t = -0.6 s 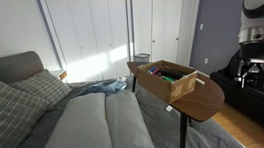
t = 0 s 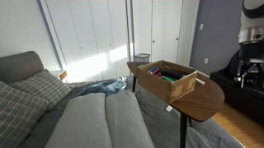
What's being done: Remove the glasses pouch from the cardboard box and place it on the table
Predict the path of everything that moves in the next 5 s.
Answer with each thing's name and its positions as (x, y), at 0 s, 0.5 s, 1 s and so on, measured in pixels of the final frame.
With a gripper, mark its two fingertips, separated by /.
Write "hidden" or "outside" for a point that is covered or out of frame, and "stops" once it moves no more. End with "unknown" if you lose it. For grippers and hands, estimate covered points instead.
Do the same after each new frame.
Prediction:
black glasses pouch: (172, 74) (172, 74) (172, 74) (172, 74) (172, 74) (172, 74) (172, 74) (171, 73) (171, 71) (178, 49) (200, 51)
gripper: (259, 87)/(239, 88) (231, 57)/(213, 56) (193, 40)/(178, 38) (184, 54)/(170, 51) (174, 64)/(160, 64) (182, 66)/(169, 70) (181, 71)/(169, 75) (180, 75)/(169, 79) (178, 77)/(170, 80) (181, 52)/(172, 53) (208, 55)/(197, 56)

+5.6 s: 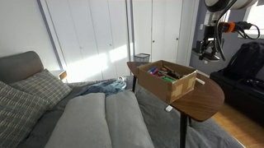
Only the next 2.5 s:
black glasses pouch: (206, 55) (197, 58) (187, 60) (184, 62) (181, 64) (180, 68)
gripper: (211, 59)/(201, 60) (201, 57)/(194, 61) (192, 61)/(187, 65) (189, 63)/(184, 66) (186, 66)/(181, 69) (184, 67)/(178, 70)

